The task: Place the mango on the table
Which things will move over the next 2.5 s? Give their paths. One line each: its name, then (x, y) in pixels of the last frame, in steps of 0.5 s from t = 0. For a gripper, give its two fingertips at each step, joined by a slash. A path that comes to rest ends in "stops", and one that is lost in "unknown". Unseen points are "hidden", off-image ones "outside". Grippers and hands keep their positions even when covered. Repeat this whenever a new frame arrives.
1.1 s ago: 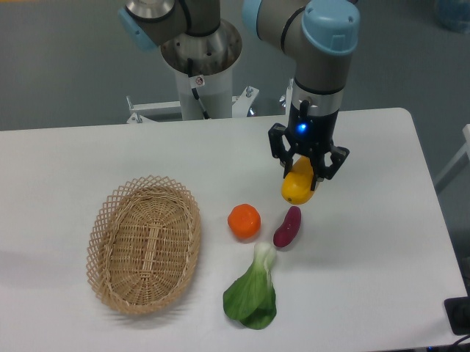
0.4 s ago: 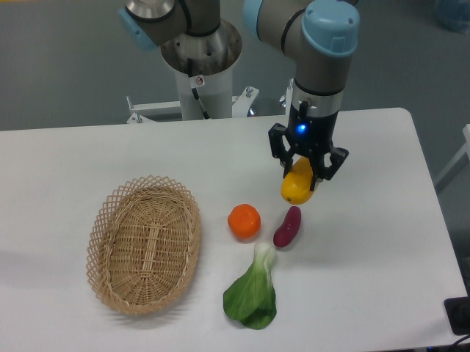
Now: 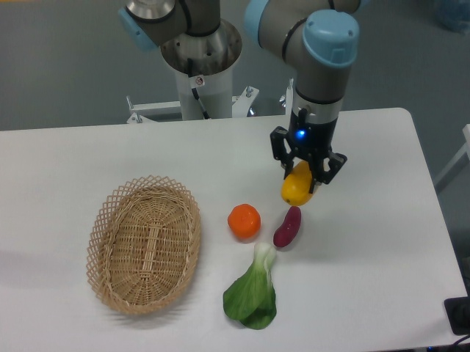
yellow mango: (297, 183) (315, 179) (307, 182) (298, 180) (294, 180) (294, 182)
gripper: (306, 189)/(286, 179) (326, 183)/(308, 173) (318, 185)/(301, 175) (309, 184)/(292, 174) (304, 183)/(287, 172) (309, 185)/(284, 170)

